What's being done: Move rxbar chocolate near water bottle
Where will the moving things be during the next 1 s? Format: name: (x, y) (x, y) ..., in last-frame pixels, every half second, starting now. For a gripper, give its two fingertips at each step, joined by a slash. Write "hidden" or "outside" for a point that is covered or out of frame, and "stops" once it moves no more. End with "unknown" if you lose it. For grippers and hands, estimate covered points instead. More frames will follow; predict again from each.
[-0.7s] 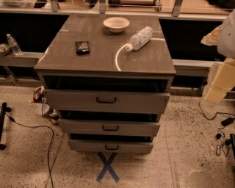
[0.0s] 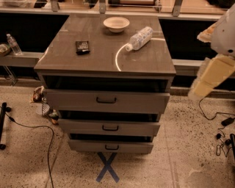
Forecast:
robot gripper: (193, 98)/(190, 94) (160, 92)/(157, 87) (123, 83)/(121, 79)

